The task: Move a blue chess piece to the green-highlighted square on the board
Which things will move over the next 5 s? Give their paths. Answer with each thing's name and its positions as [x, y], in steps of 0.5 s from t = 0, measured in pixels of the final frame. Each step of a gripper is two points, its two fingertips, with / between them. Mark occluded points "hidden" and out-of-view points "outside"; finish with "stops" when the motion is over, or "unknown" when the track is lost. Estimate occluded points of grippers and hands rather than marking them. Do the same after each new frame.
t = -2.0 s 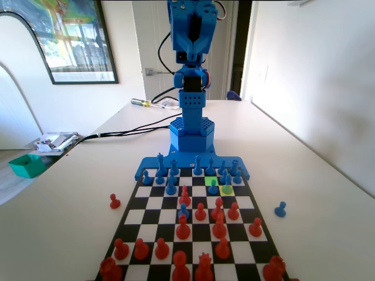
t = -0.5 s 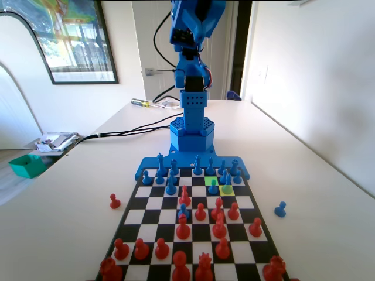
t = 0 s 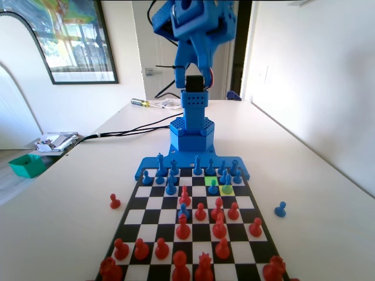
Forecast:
gripper: [203, 88]/[203, 88] [216, 145]/[216, 145] [229, 167]/[231, 163] [230, 178]/[232, 173] [226, 187]/[228, 182] [225, 192]/[227, 186] [227, 196]/[229, 192] [228, 201]/[229, 197] [230, 201]/[231, 197] [229, 199]/[231, 195] [226, 195]/[228, 191]

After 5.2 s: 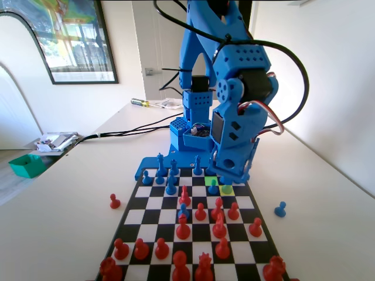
blue chess piece: [227, 186] [227, 178] [218, 170] [212, 170] [213, 174] stops
gripper: [226, 195]/[227, 191] [225, 191]/[225, 189] [218, 174]/[219, 173] [208, 177]/[209, 176] [212, 184]/[212, 183] [210, 186]/[213, 182] [211, 179]/[215, 174] [220, 142]/[220, 142] [204, 95]/[204, 95] [193, 82]/[193, 82] [188, 74]/[188, 74]

